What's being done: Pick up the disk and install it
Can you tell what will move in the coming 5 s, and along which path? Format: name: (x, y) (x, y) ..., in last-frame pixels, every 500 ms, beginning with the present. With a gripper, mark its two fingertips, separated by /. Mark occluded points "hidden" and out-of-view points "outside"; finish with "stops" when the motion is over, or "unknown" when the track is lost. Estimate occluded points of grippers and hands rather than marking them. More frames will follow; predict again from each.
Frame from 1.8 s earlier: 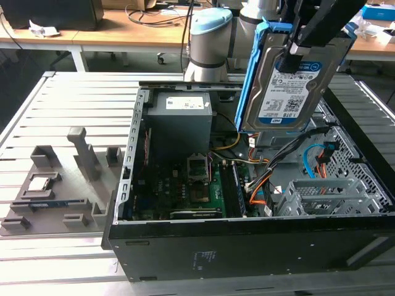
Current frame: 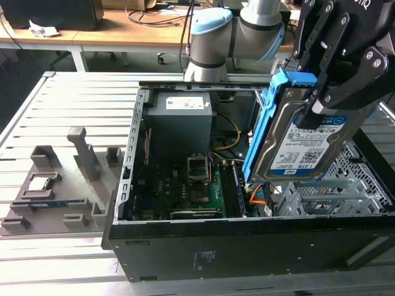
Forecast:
hard drive in blue caddy: (310, 126) (317, 133) (331, 138) (351, 140) (368, 139) (369, 139) (369, 140) (368, 141) (364, 144) (361, 146) (358, 148)
gripper: (302, 105)/(312, 121) (309, 117)/(319, 134) (328, 121)/(338, 137) (350, 121)/(361, 137) (368, 119)/(381, 134) (368, 119)/(381, 134) (369, 119)/(381, 134) (366, 122)/(378, 137) (362, 125)/(373, 140) (357, 127)/(368, 142) (356, 129)/(367, 144)

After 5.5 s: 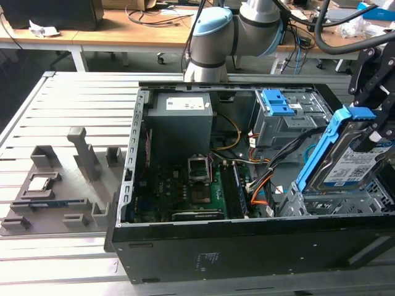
hard drive in blue caddy: (356, 151) (355, 152) (355, 152) (354, 153) (349, 160) (345, 166) (341, 171) (339, 175) (337, 177) (336, 179) (335, 181)
gripper: (352, 134)/(362, 148) (350, 133)/(360, 148) (350, 134)/(361, 148) (350, 134)/(360, 149) (345, 141)/(355, 156) (340, 149)/(349, 163) (336, 154)/(344, 169) (333, 159)/(341, 173) (331, 161)/(339, 176) (329, 163)/(337, 178) (328, 165)/(336, 179)

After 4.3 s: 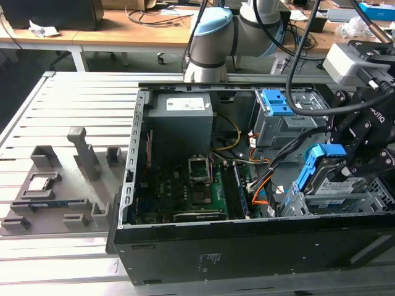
hard drive in blue caddy: (336, 179) (335, 180) (335, 182) (333, 183) (333, 183) (326, 196) (322, 203) stops
gripper: (330, 163)/(338, 177) (329, 164)/(336, 179) (328, 166)/(335, 180) (327, 167)/(334, 181) (327, 167)/(334, 181) (325, 163)/(337, 185) (326, 166)/(335, 183) (330, 174)/(330, 175) (330, 174)/(330, 175) (332, 173)/(333, 173) (342, 169)/(343, 170)

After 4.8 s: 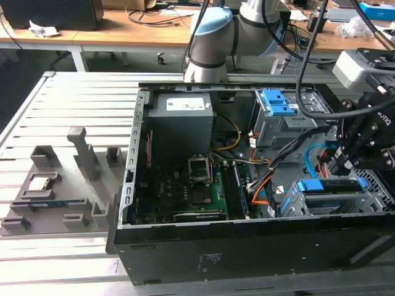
gripper: (338, 171)/(338, 171) (347, 166)/(347, 167) (350, 165)/(350, 165) (350, 165)/(350, 165) (349, 164)/(350, 165) (348, 163)/(349, 163) (344, 156)/(344, 156) (341, 152)/(347, 161) (348, 145)/(355, 154) (342, 138)/(349, 146) (337, 136)/(343, 143)

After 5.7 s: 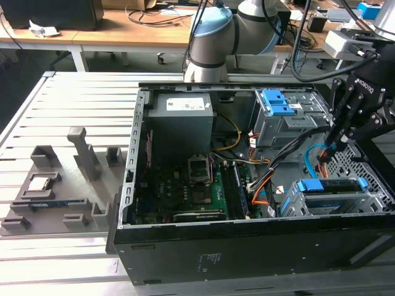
black power connector with orange wires: (323, 159) (325, 159) (327, 159) (329, 159) (336, 166) (346, 180) (345, 181) stops
gripper: (332, 141)/(338, 148) (332, 142)/(338, 149) (334, 144)/(336, 147) (336, 148)/(338, 151) (345, 163)/(347, 166) (348, 174)/(351, 177) (347, 174)/(349, 177) (347, 173)/(349, 176) (348, 173)/(351, 176) (347, 175)/(349, 179) (348, 177)/(350, 181)

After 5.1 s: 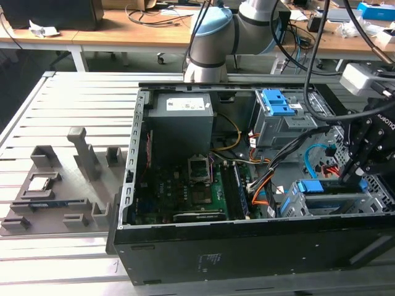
gripper: (348, 178)/(351, 182) (345, 178)/(347, 181) (349, 168)/(354, 175) (357, 161)/(358, 161) (359, 159)/(359, 159) (359, 159)/(359, 159) (356, 154)/(363, 163) (354, 151)/(366, 165) (345, 143)/(356, 157) (332, 142)/(343, 156) (325, 143)/(335, 157)

